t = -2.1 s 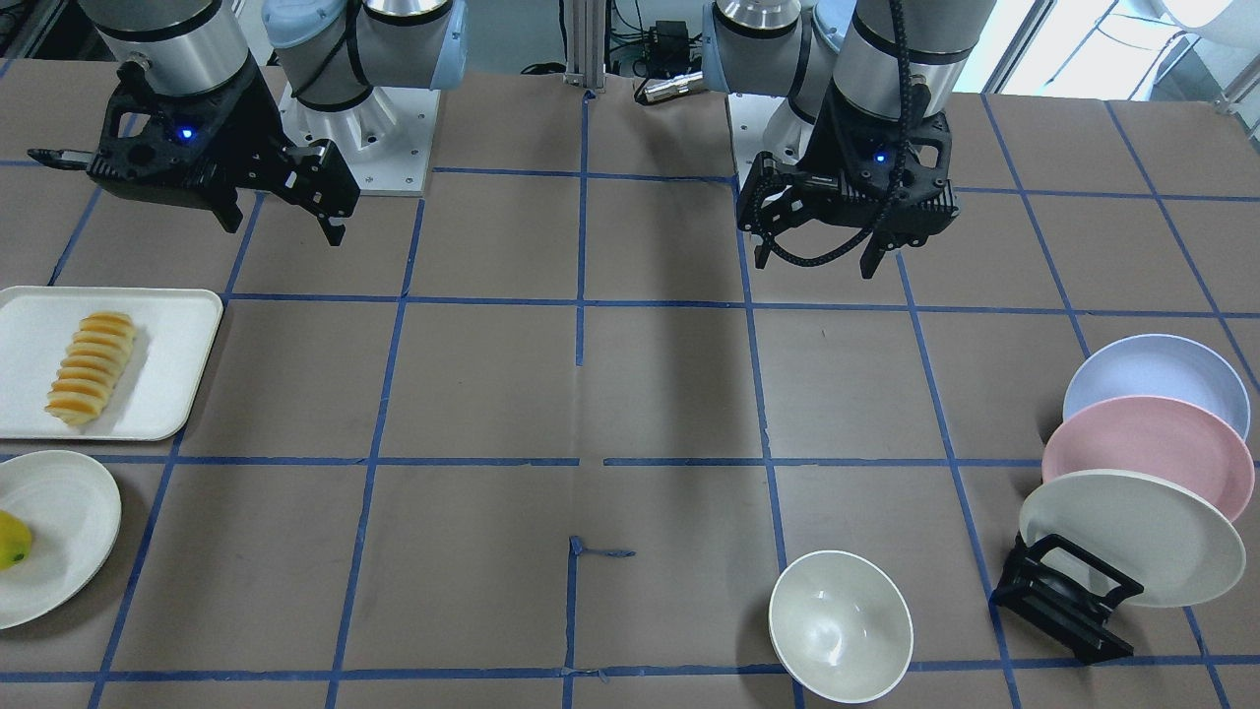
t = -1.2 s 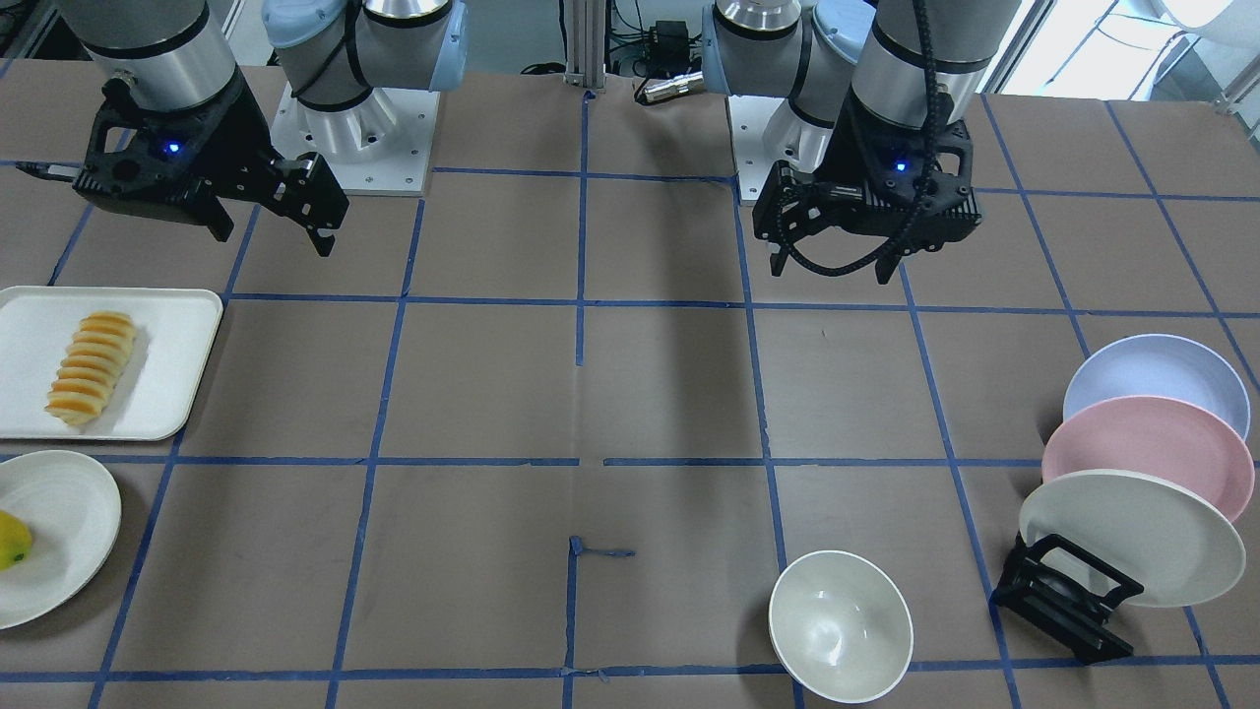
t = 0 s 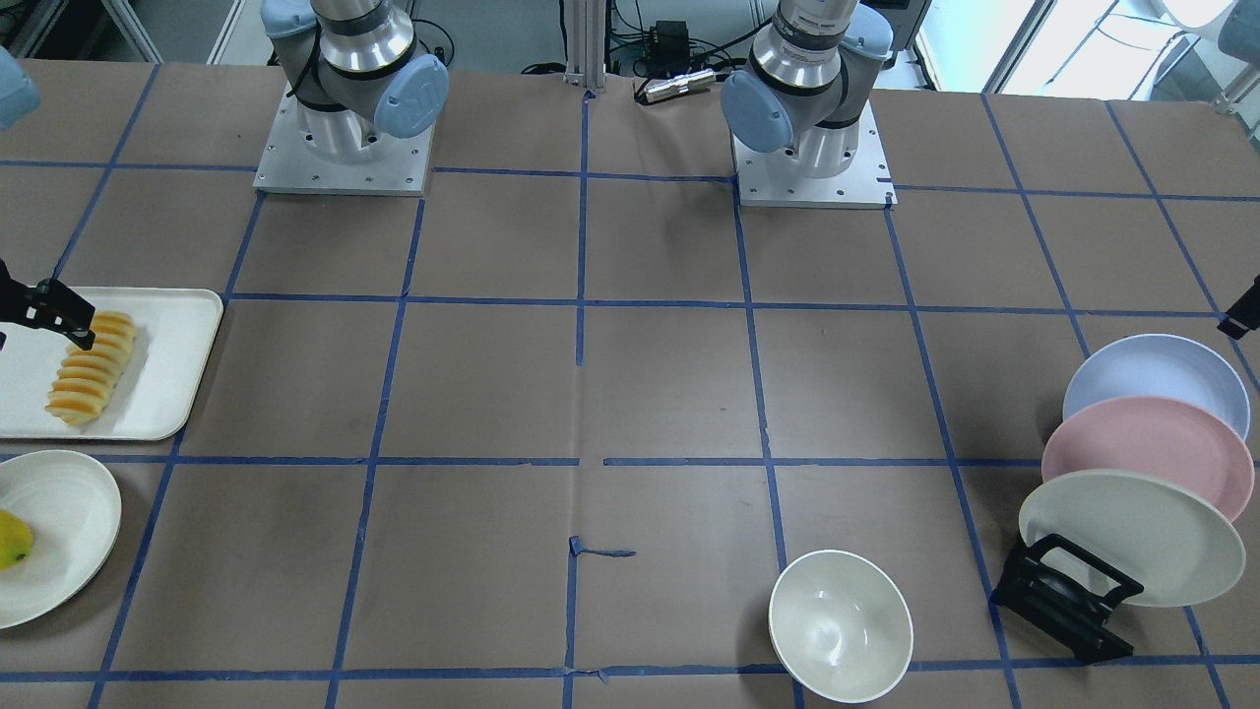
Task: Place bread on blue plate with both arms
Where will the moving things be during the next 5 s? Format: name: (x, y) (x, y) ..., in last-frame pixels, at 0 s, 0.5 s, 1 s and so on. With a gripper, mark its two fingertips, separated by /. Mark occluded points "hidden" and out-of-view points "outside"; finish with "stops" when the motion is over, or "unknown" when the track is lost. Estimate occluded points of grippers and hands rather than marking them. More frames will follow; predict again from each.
ridged yellow bread: (92, 366) (92, 366) (92, 366) (89, 363) (74, 349) (73, 334) (109, 315) (144, 297) (218, 300) (302, 309) (385, 318)
blue plate: (1156, 394) (1156, 394) (1156, 394) (1157, 393) (1164, 390) (1159, 372) (1121, 318) (1083, 263) (955, 300) (804, 360) (655, 420)
robot's left gripper: outside/(1228, 332) (1256, 311)/(1215, 358) (1243, 320)/(1207, 364) (1207, 353)/(1197, 366) (1207, 360)/(1207, 360) (1233, 345)/(1233, 345) (1237, 279)/(1237, 279) (1151, 206)/(1151, 206) (1028, 216)/(1028, 216) (885, 296)/(885, 296) (725, 386)/(725, 386)
robot's right gripper: (88, 343)/(6, 343) (107, 358)/(34, 363) (122, 363)/(55, 364) (111, 364)/(86, 362) (86, 350)/(74, 349) (76, 331)/(67, 331) (103, 311)/(93, 310) (151, 296)/(141, 295) (231, 299)/(221, 298) (320, 295)/(310, 295) (397, 301)/(387, 301)

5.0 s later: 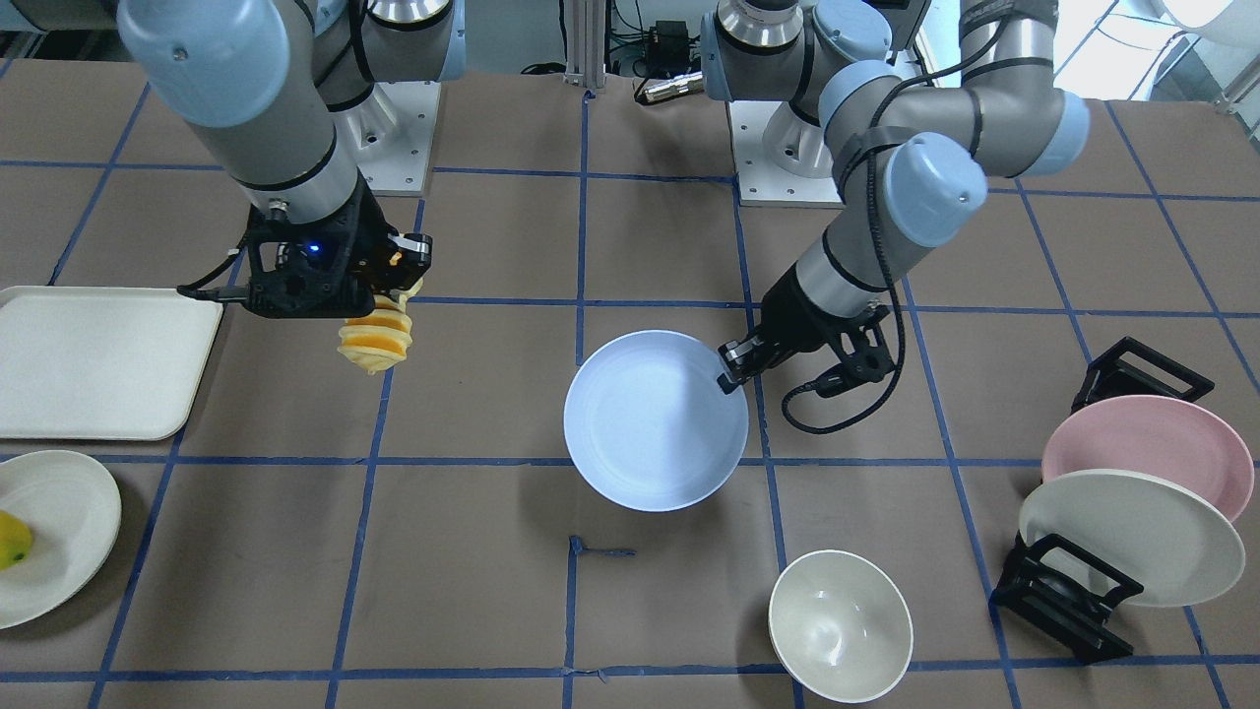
ridged yellow bread: (384, 317) (436, 355) (489, 393) (522, 412) (551, 426) (579, 439) (575, 453) (571, 467) (565, 465) (559, 463) (553, 461)
blue plate: (656, 420) (622, 433) (588, 446) stops
robot's left gripper: (727, 385)/(727, 385) (665, 420)/(665, 420) (659, 426)/(652, 428) (705, 407)/(647, 423) (790, 357)/(710, 371) (845, 304)/(752, 302) (842, 296)/(748, 278) (845, 297)/(752, 279) (847, 295)/(753, 278) (858, 289)/(762, 275) (879, 279)/(782, 274)
robot's right gripper: (395, 301)/(385, 301) (466, 333)/(456, 334) (498, 363)/(489, 363) (518, 405)/(509, 406) (550, 414)/(541, 415) (582, 409)/(574, 410) (596, 423)/(582, 425) (615, 421)/(552, 429) (573, 405)/(493, 410) (453, 353)/(365, 348) (374, 269)/(279, 261)

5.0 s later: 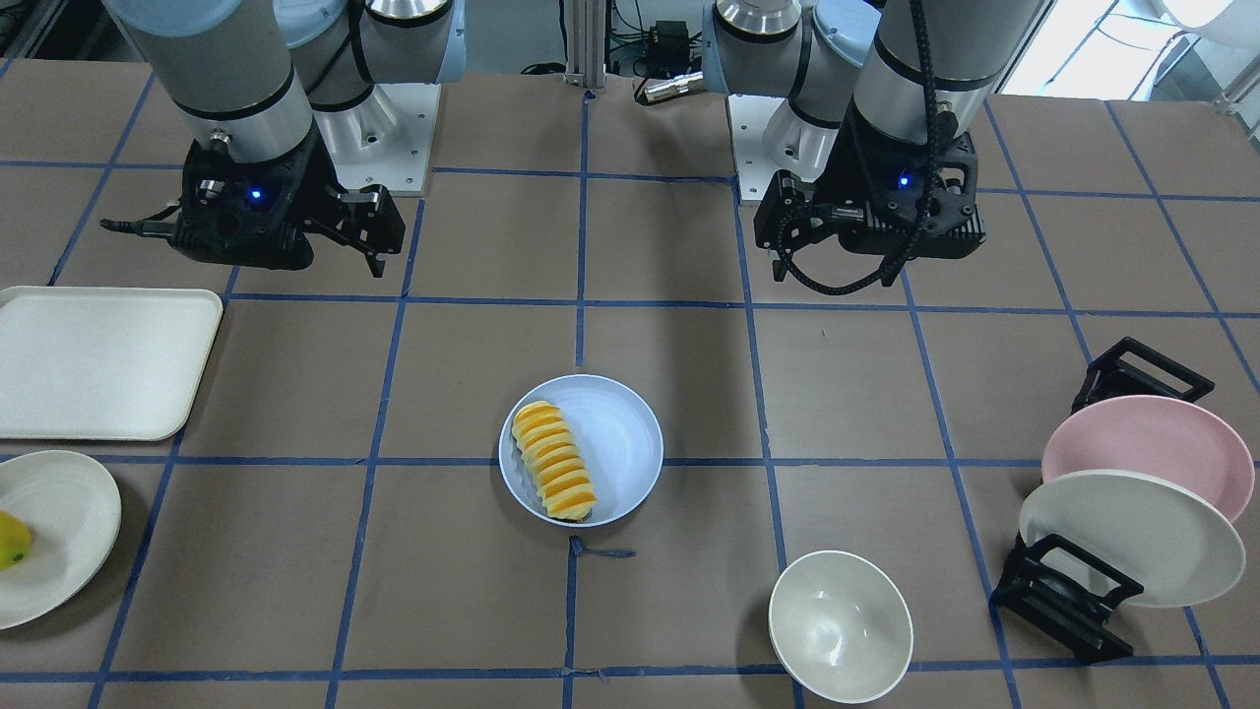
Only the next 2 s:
robot's right gripper: (375, 269)/(280, 261) (311, 248)/(216, 237) (325, 237)/(232, 227) (331, 234)/(237, 224) (340, 231)/(245, 222)

